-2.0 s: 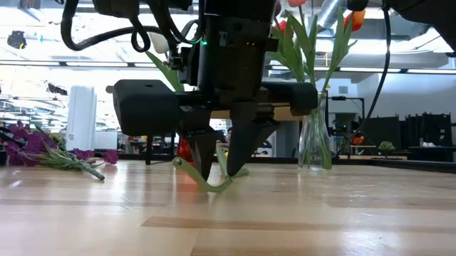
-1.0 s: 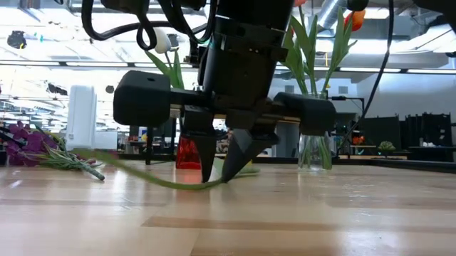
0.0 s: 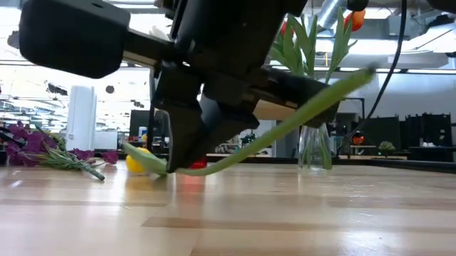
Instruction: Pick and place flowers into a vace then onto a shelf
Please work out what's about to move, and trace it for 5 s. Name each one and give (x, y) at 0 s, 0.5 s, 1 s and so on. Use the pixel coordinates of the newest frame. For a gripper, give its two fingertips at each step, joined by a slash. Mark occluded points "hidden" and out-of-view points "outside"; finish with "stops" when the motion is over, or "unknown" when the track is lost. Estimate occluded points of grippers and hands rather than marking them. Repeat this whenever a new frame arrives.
yellow tulip: (221, 145) (177, 99) (114, 6) hidden hidden hidden hidden hidden hidden hidden hidden
robot's right gripper: (172, 166)/(172, 166) (155, 117)/(155, 117) outside outside outside outside outside outside outside outside outside

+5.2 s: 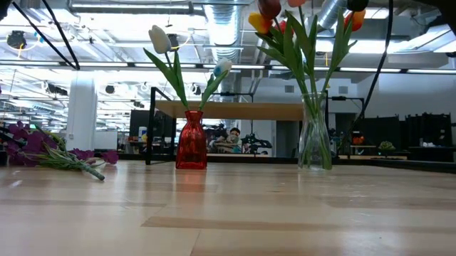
yellow tulip: hidden hidden hidden hidden (175, 7) (186, 26) (187, 28) (188, 30) (191, 38) (197, 48) (205, 59)
robot's left gripper: outside outside outside outside outside outside outside (195, 3)/(195, 3) (199, 16)/(199, 16) (205, 33)/(204, 32) (203, 39)/(200, 34)
robot's right gripper: outside outside outside outside outside outside/(332, 40) (322, 66)/(317, 86) (324, 65)/(318, 86) (326, 64)/(318, 86) (326, 64)/(318, 86) (329, 63)/(319, 87)

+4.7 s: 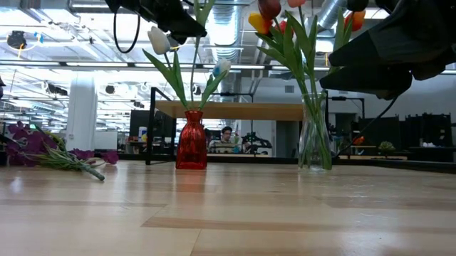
yellow tulip: (199, 53) (208, 63) (211, 72) (209, 80) (207, 85) hidden hidden (207, 85) stops
robot's left gripper: (205, 34)/(204, 33) (199, 47)/(195, 40) (187, 19)/(183, 10) outside outside outside outside outside stops
robot's right gripper: (326, 64)/(318, 86) (331, 63)/(319, 87) (332, 58)/(319, 84) (305, 39)/(301, 71) (184, 81)/(216, 100) (77, 126)/(129, 137) (44, 146)/(101, 153) (67, 193)/(116, 199) (101, 204)/(117, 205) (111, 214)/(113, 214) (112, 176)/(113, 176)

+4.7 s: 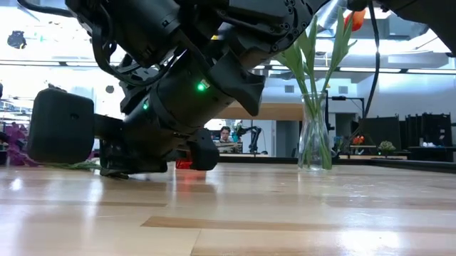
robot's right gripper: (109, 217)/(110, 216) (105, 107)/(106, 107) outside outside outside outside outside outside outside outside outside

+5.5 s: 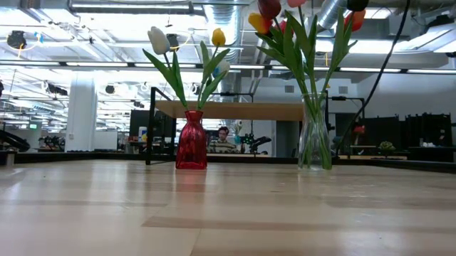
purple flower sprig: hidden hidden hidden hidden hidden (202, 10) (203, 10) (200, 9) (191, 6) (187, 4) (182, 7)
robot's right gripper: outside outside outside (416, 14)/(416, 15) (396, 74)/(396, 74) (392, 90)/(392, 90) (385, 104)/(385, 104) (386, 90)/(386, 90) (387, 93)/(387, 93) (388, 89)/(388, 89) (383, 77)/(383, 77)

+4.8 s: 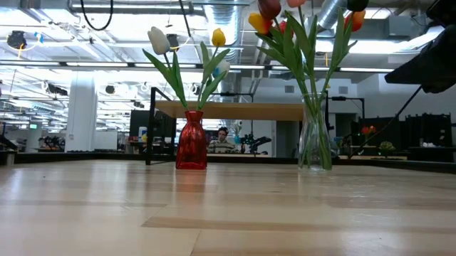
yellow tulip: (207, 85) (207, 85) (207, 85) (207, 85) (207, 86) (206, 86) (206, 88) (204, 92) (202, 96) (197, 102) (198, 100)
purple flower sprig: (182, 6) (182, 9) (182, 10) (184, 13) (185, 17) (185, 20) (185, 23) (186, 27) (187, 30) (184, 28) (185, 33)
robot's left gripper: outside outside (188, 4)/(188, 4) (197, 28)/(197, 28) (195, 30)/(195, 30) (195, 30)/(195, 30) (198, 45)/(198, 45) (196, 44)/(196, 44) (200, 51)/(200, 51) (196, 44)/(196, 44) (198, 53)/(198, 53)
robot's right gripper: (385, 82)/(385, 82) (381, 75)/(381, 75) (377, 76)/(377, 76) (373, 79)/(373, 79) (373, 80)/(373, 80) (373, 80)/(373, 80) (373, 80)/(373, 80) (373, 80)/(373, 80) (373, 79)/(373, 79) (373, 83)/(373, 83) (367, 96)/(367, 96)

